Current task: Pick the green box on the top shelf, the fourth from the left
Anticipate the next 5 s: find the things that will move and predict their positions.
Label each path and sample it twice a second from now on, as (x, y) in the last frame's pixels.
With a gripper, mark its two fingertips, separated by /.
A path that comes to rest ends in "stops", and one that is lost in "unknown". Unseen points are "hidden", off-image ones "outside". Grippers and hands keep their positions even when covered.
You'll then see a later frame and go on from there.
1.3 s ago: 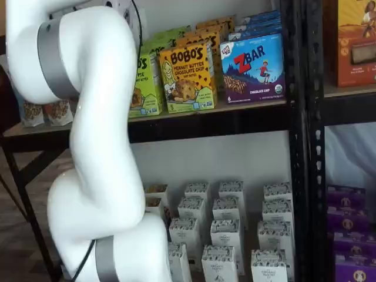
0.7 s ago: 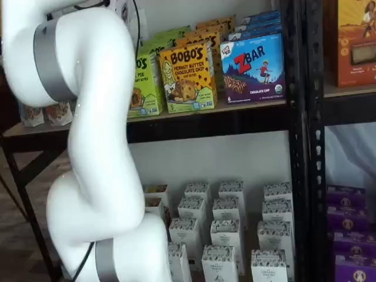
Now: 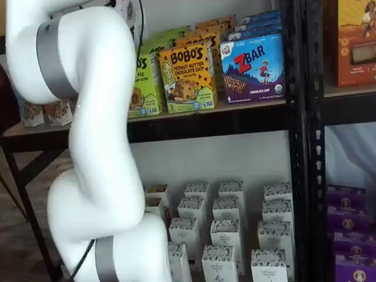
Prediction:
robot gripper: (123, 66)/(135, 54) (131, 67)/(142, 56) (135, 72)/(145, 60) (135, 75)/(146, 63) (135, 77)/(146, 65) (135, 78)/(146, 66) (135, 78)/(146, 66) (135, 78)/(145, 66) (135, 78)/(144, 66) (135, 76)/(142, 67) (135, 74)/(141, 67)

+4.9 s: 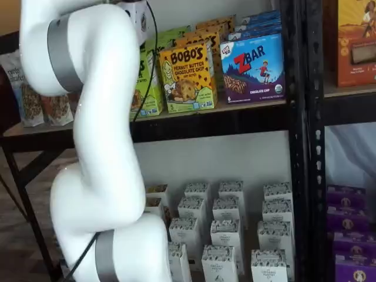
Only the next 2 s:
green Bobo's apple pie box: (139, 85) (136, 83) (131, 81) (128, 85) (128, 88)
robot gripper: (136, 75)/(141, 68) (133, 71)/(138, 64) (128, 68)/(133, 61) (125, 71)/(131, 63) (125, 75)/(130, 66)

